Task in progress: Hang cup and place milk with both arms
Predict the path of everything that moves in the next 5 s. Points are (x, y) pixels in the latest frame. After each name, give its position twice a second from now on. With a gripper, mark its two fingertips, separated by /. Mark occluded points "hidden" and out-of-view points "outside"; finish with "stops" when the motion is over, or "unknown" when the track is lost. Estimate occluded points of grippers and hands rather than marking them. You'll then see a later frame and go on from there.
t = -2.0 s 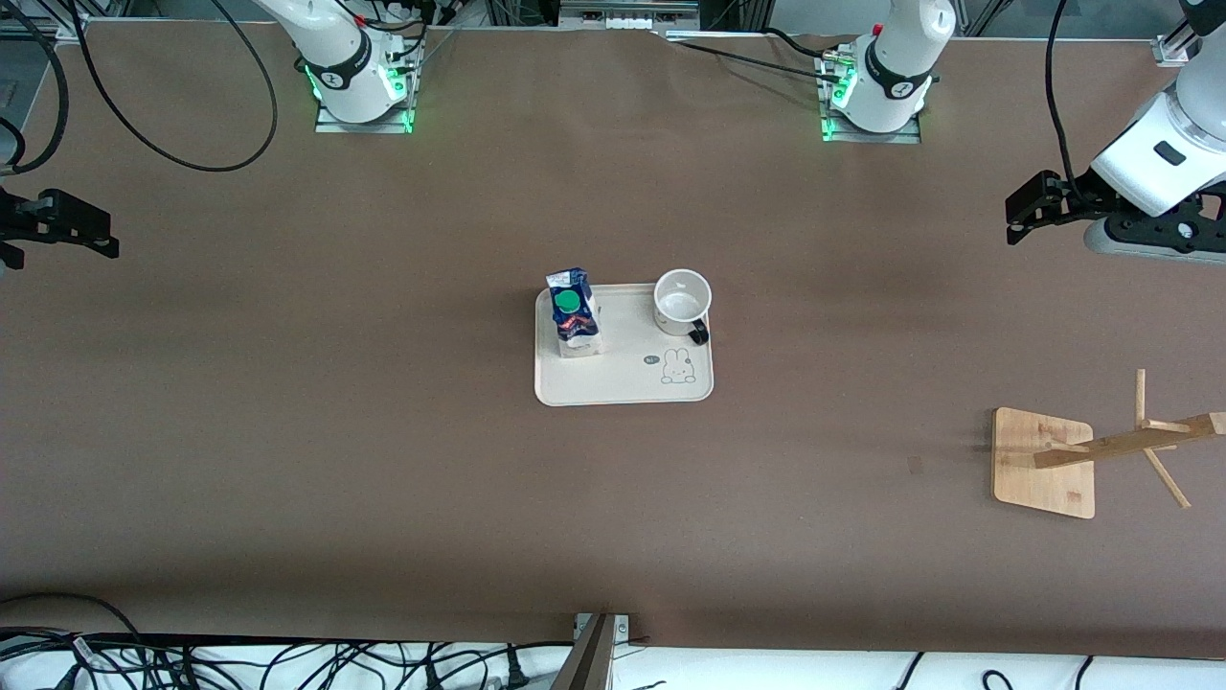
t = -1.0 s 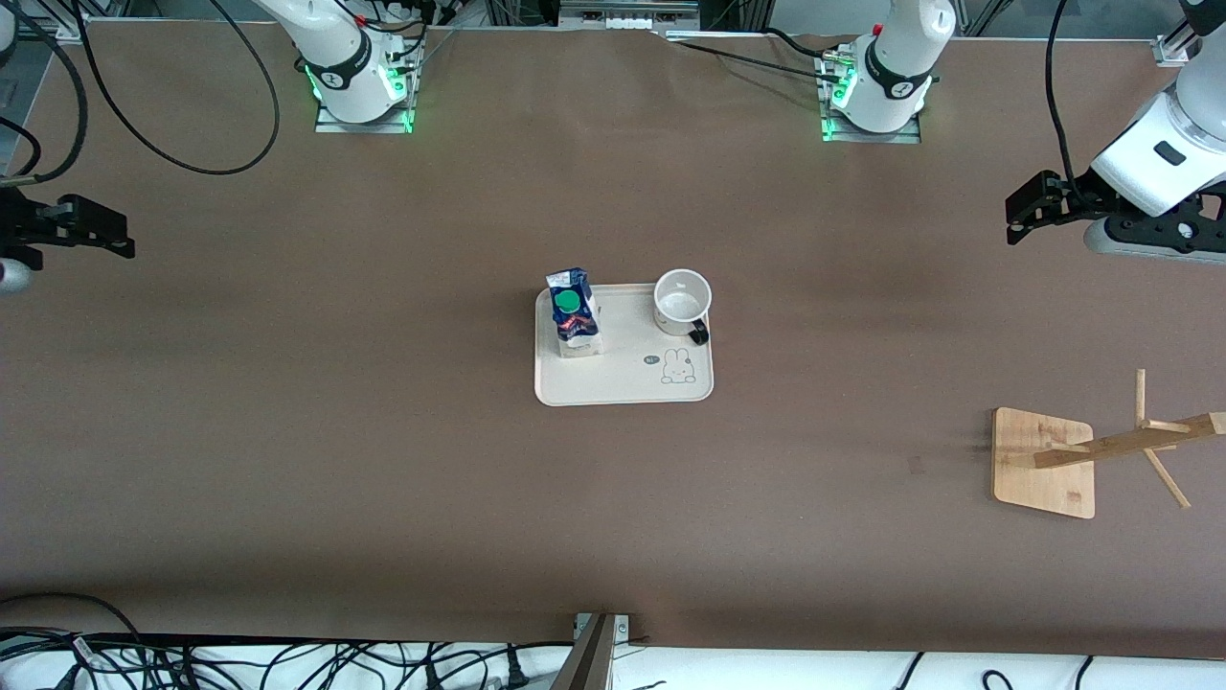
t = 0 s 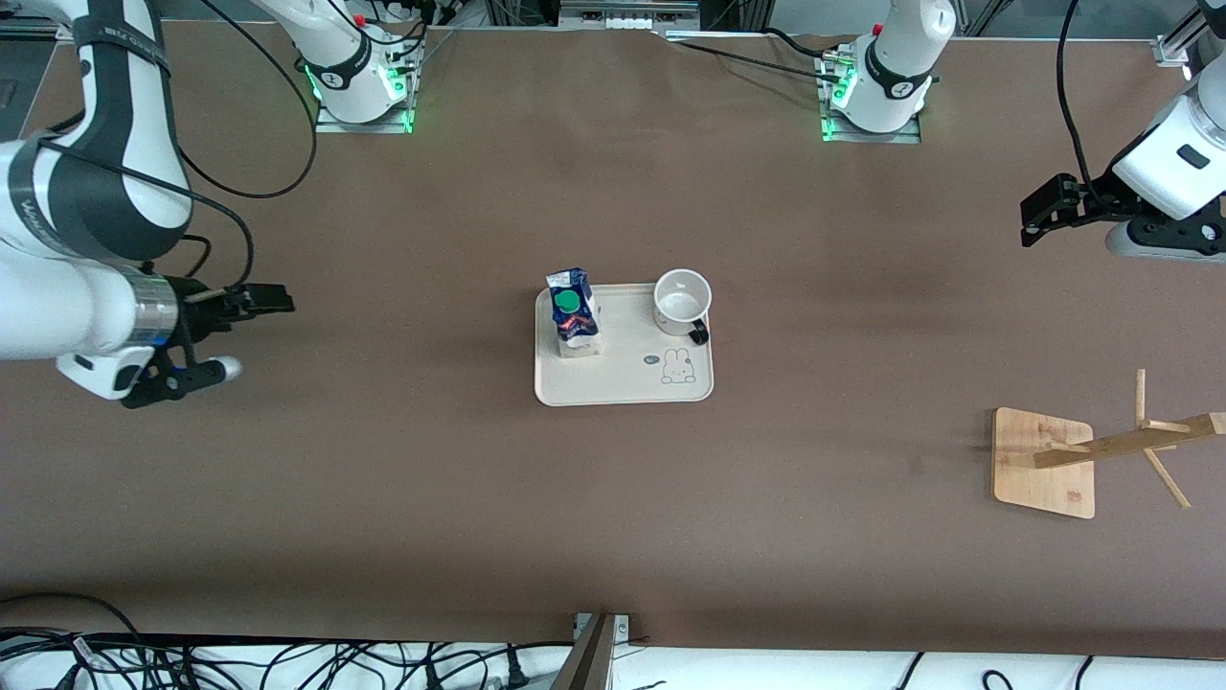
robot's left gripper: (1027, 240)/(1108, 247) (1027, 240)/(1108, 247) (1024, 241)/(1105, 248) (1021, 242)/(1102, 249) (1020, 241)/(1100, 249) (1019, 241)/(1100, 249) (1019, 241)/(1100, 248) (1019, 241)/(1100, 248) (1019, 241)/(1099, 248) (1007, 249)/(1086, 257) (992, 226)/(1068, 235)
robot's right gripper: (233, 324)/(291, 306) (319, 369)/(371, 353) (407, 343)/(463, 337) (473, 332)/(530, 331) (520, 315)/(577, 315) (533, 306)/(590, 304) (535, 305)/(591, 302) (546, 297)/(601, 292) (532, 308)/(587, 301) (531, 309)/(582, 302) (540, 309)/(574, 303)

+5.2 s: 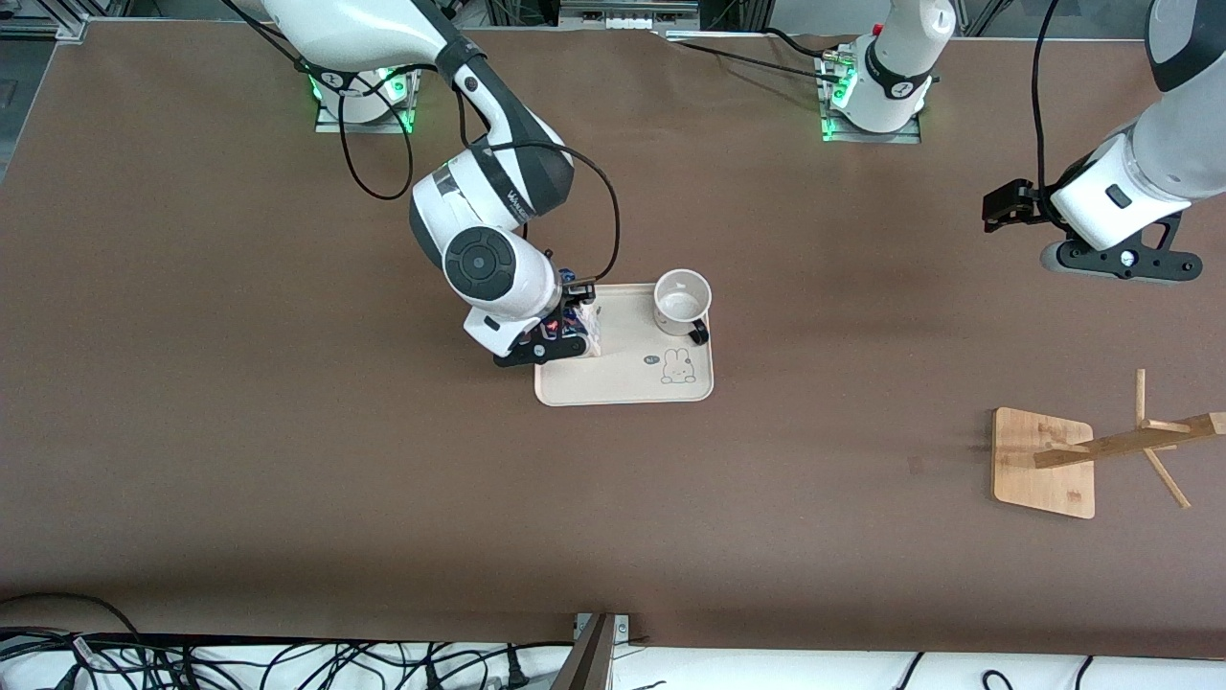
blue and white milk carton: (575, 314) (573, 314) (568, 312) (437, 293) (301, 318) (295, 324) (296, 328) (302, 331) (309, 334) stops
white smiley mug with black handle: (682, 303) (682, 303) (682, 303) (682, 303) (682, 303) (682, 303) (682, 304) (683, 314) (684, 323) (787, 354) (949, 357)
robot's left gripper: (990, 225)/(1065, 234) (976, 223)/(1051, 234) (935, 233)/(1002, 245) (855, 270)/(920, 277) (749, 300)/(810, 298) (656, 311)/(708, 294) (645, 320)/(686, 297) (662, 318)/(669, 314) (655, 330)/(658, 328) (771, 357)/(775, 356) (954, 357)/(958, 356)
robot's right gripper: (541, 308)/(574, 303) (543, 309)/(569, 305) (549, 297)/(576, 294) (406, 261)/(438, 264) (263, 298)/(294, 303) (251, 314)/(280, 313) (262, 317)/(289, 317) (275, 321)/(303, 320) (255, 321)/(311, 317) (200, 285)/(261, 279) (111, 256)/(191, 245)

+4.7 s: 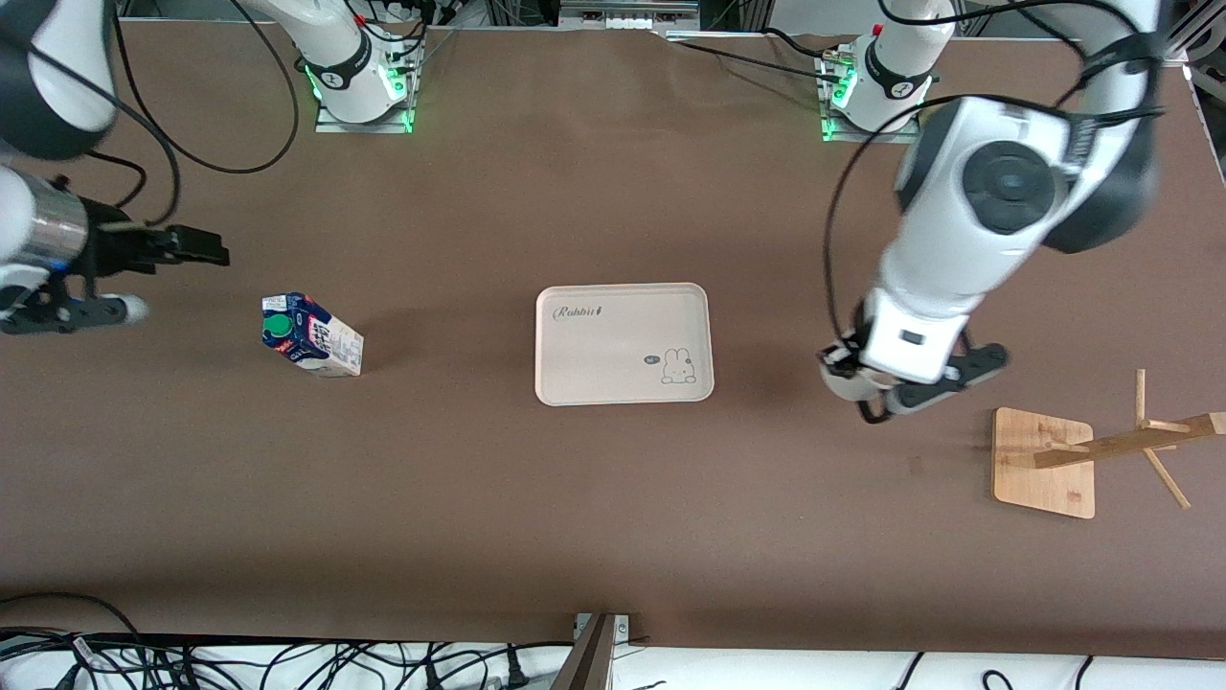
white smiley mug with black handle: (858, 372) (1002, 348) (1081, 354) (1116, 374) (1137, 382) (1136, 402) (1125, 433) stops
robot's left gripper: (850, 371)/(854, 370) (1001, 344)/(1006, 342) (1071, 355)/(1076, 354) (1105, 383)/(1109, 382) (1129, 387)/(1133, 385) (1121, 395)/(1144, 385) (1046, 362)/(1116, 353) (1020, 316)/(1101, 323) (1007, 292)/(1086, 299) (1030, 270)/(1110, 275) (1029, 270)/(1110, 275)
robot's right gripper: (152, 264)/(220, 257) (97, 259)/(180, 248) (39, 272)/(126, 262) (39, 249)/(121, 255) (30, 259)/(116, 269) (25, 250)/(109, 264) (17, 237)/(101, 252) (18, 237)/(101, 253) (19, 238)/(103, 252) (15, 248)/(101, 256) outside/(82, 259)

